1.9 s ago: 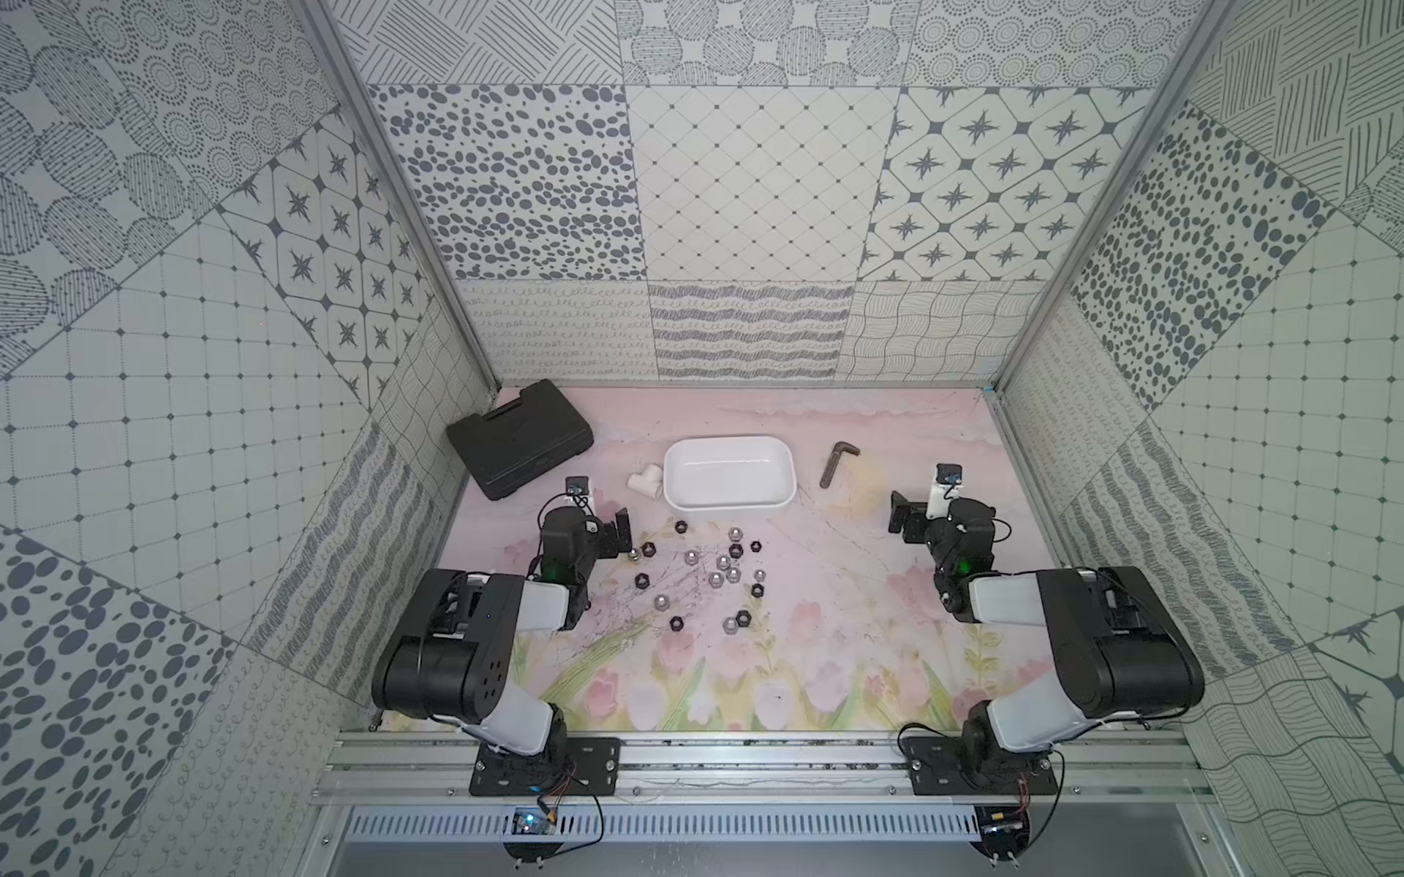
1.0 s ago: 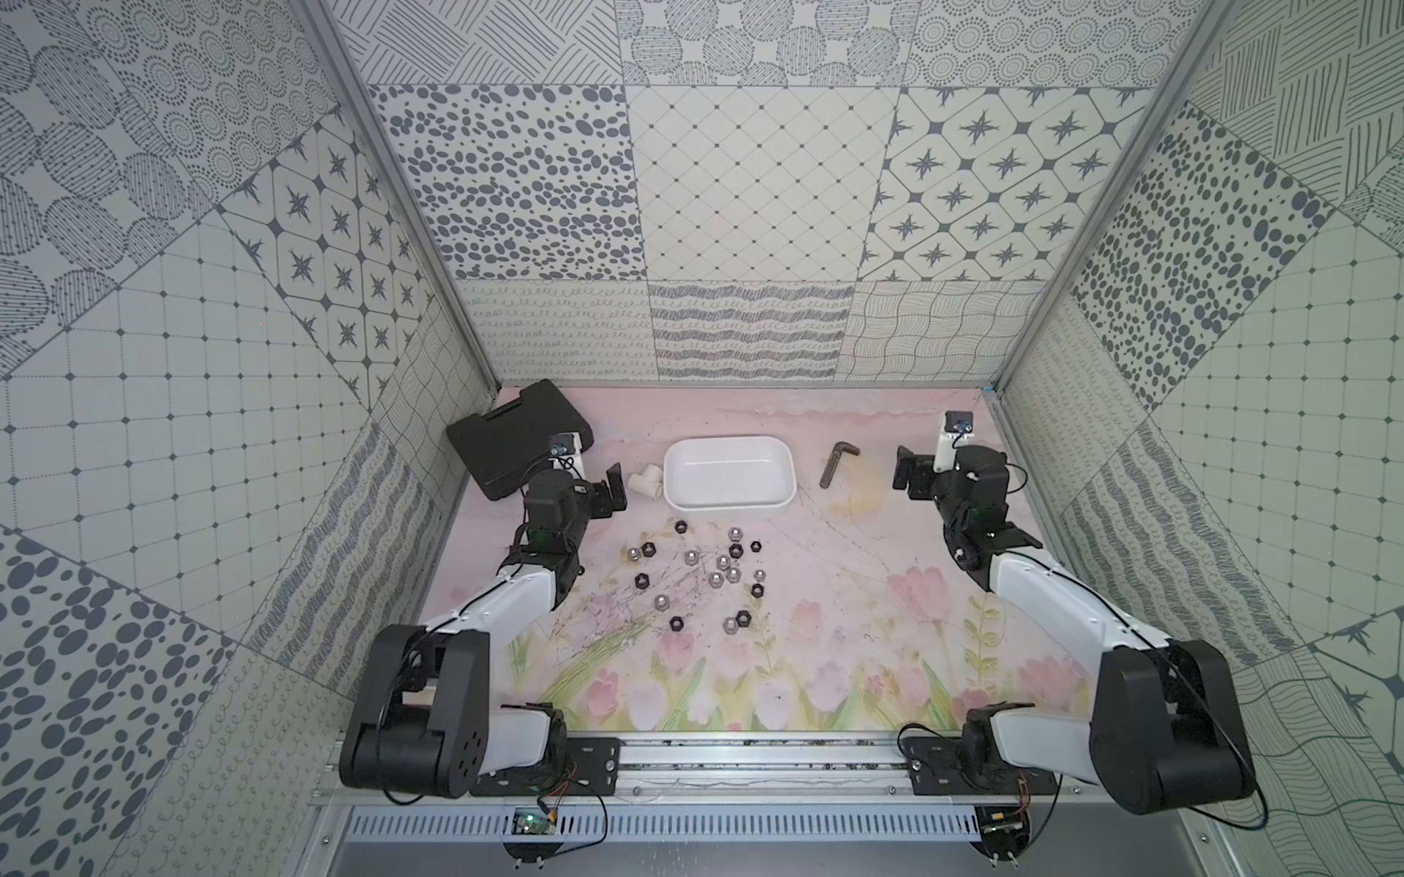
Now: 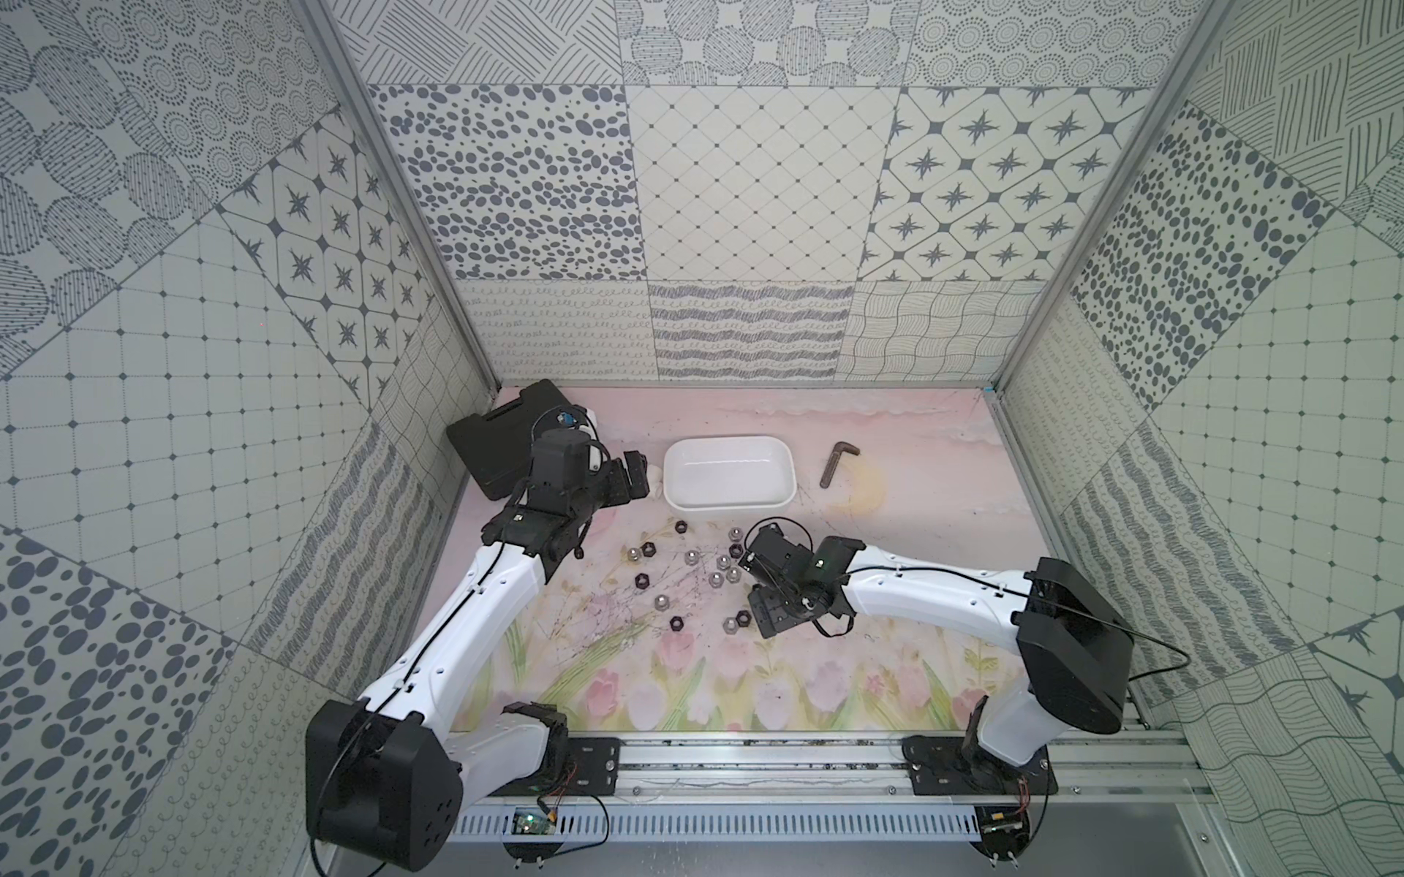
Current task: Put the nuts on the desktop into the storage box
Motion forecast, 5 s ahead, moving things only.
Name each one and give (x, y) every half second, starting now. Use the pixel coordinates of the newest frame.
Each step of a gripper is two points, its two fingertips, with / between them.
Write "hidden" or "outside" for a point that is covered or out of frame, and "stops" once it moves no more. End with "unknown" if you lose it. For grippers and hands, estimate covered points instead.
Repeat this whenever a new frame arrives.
right gripper: (766, 629)/(752, 601) (755, 617)/(744, 594) (748, 608)/(740, 590) (748, 603)/(741, 590) (733, 574)/(727, 563) (706, 507)/(699, 496) (690, 470)/(684, 460) (689, 475)/(683, 465) (693, 471)/(684, 456) (696, 466)/(686, 447) (743, 496)/(730, 471)

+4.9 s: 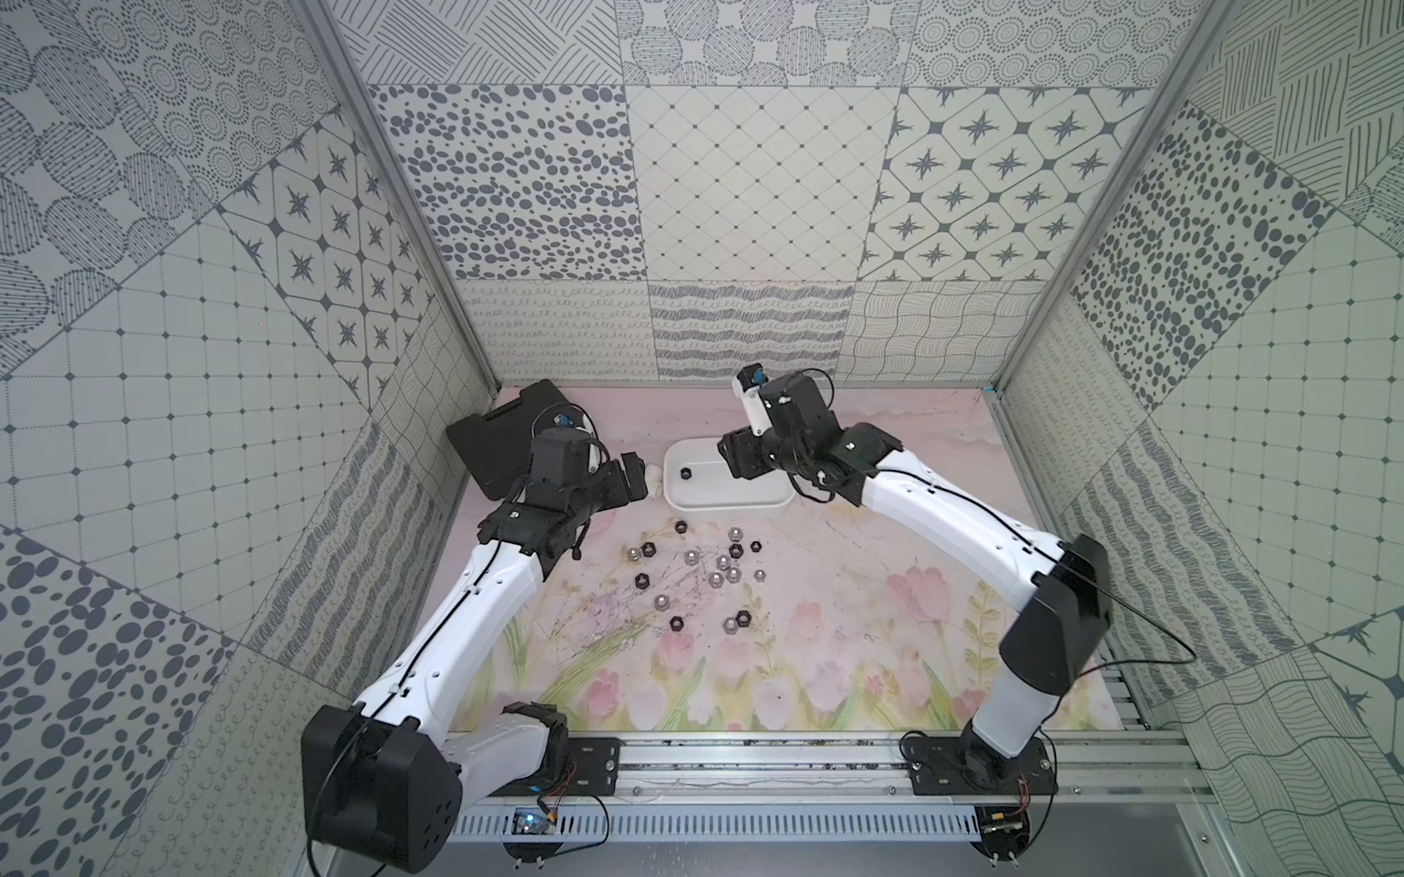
silver nut: (759, 574) hidden hidden hidden hidden hidden hidden hidden hidden (700, 474) (700, 474)
right gripper: (737, 474)/(724, 447) (768, 588)/(755, 563) (759, 588)/(746, 568) (758, 584)/(747, 571) (743, 556)/(735, 545) (720, 511)/(713, 500) (705, 484)/(698, 472) (701, 483)/(693, 468) (702, 477)/(692, 459) (756, 524)/(745, 501) (775, 559)/(765, 537)

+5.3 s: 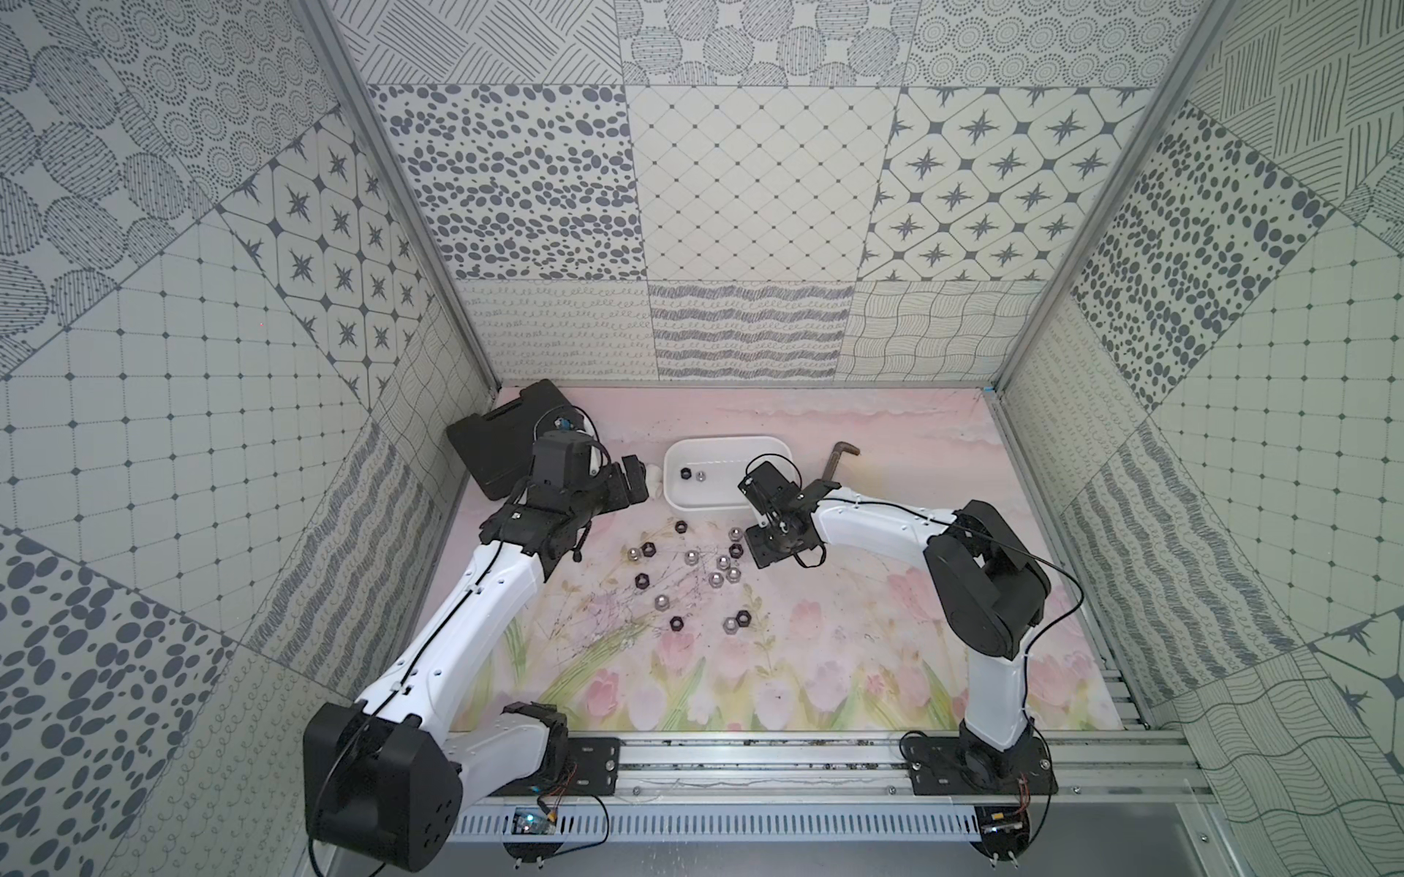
right gripper: (761, 561)/(750, 542) (755, 557)/(748, 546) (737, 521)/(730, 511) (719, 486)/(713, 475) (709, 470)/(702, 458) (709, 482)/(700, 469) (717, 500)/(707, 485) (737, 527)/(725, 506) (754, 613)/(739, 593) (750, 635)/(734, 616) (745, 631)/(734, 618)

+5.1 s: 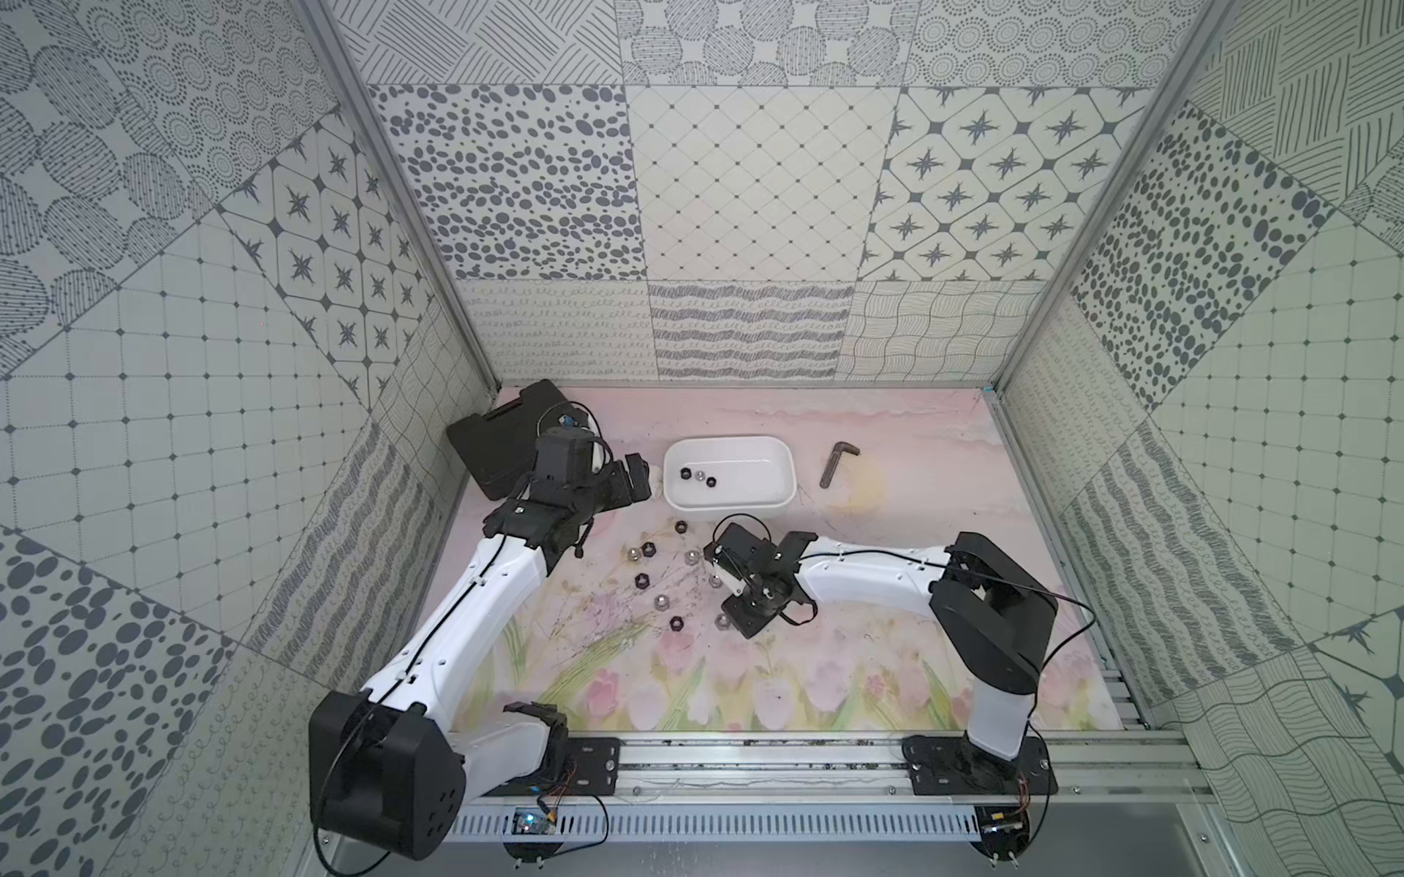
right gripper: (744, 629)/(735, 618) (731, 524)/(722, 513) (731, 474)/(724, 463) (717, 467)/(711, 456) (717, 478)/(709, 465) (727, 523)/(715, 506) (736, 567)/(722, 547) (738, 604)/(722, 582) (728, 628)/(712, 608) (725, 619)/(711, 601) (735, 561)/(724, 546)

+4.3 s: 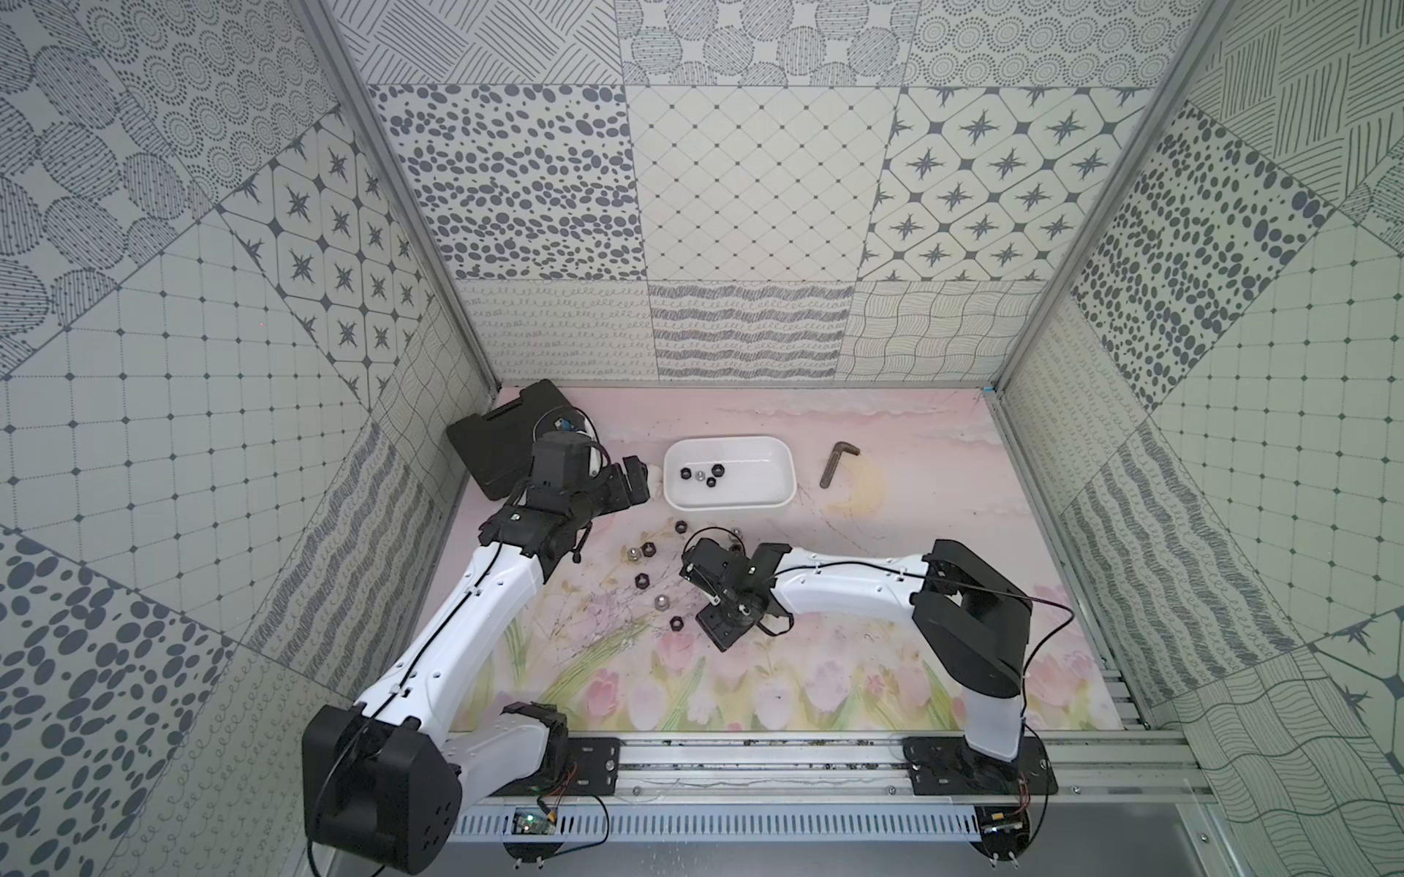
right gripper: (722, 642)/(706, 623) (731, 584)/(719, 568) (740, 525)/(732, 513) (743, 482)/(736, 471) (736, 482)/(727, 469) (730, 484)/(719, 467) (731, 507)/(719, 486) (744, 588)/(728, 568) (737, 592)/(722, 572) (733, 583)/(724, 572) (734, 557)/(726, 546)

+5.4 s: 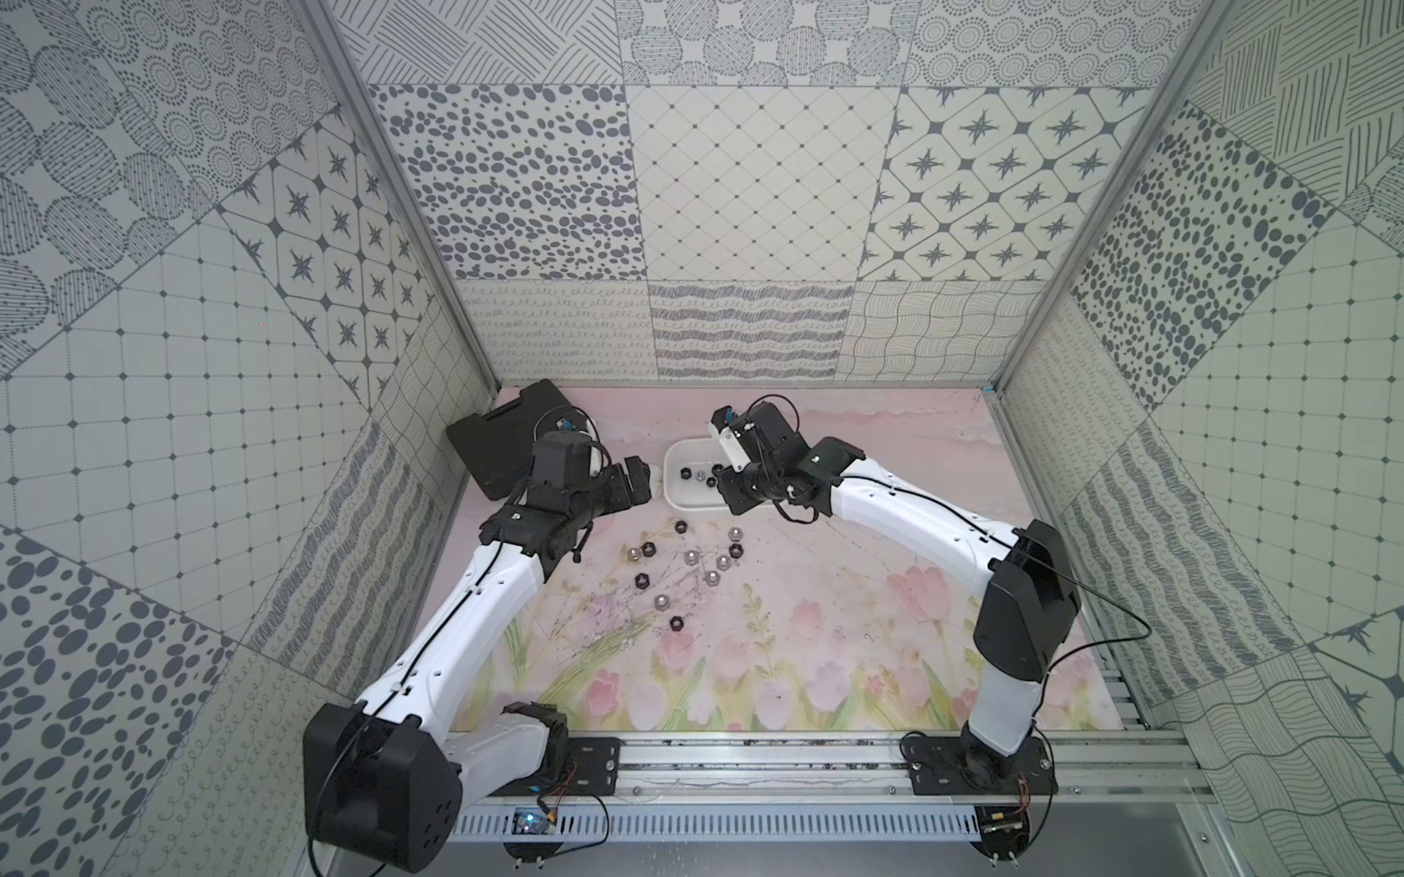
right gripper: (737, 509)/(728, 498) (741, 485)/(734, 474) (744, 475)/(737, 464) (744, 479)/(735, 466) (740, 475)/(729, 457) (741, 502)/(728, 479) (745, 564)/(731, 542) (743, 595)/(728, 575) (741, 574)/(728, 555) (736, 568)/(727, 555) (735, 546)/(726, 535)

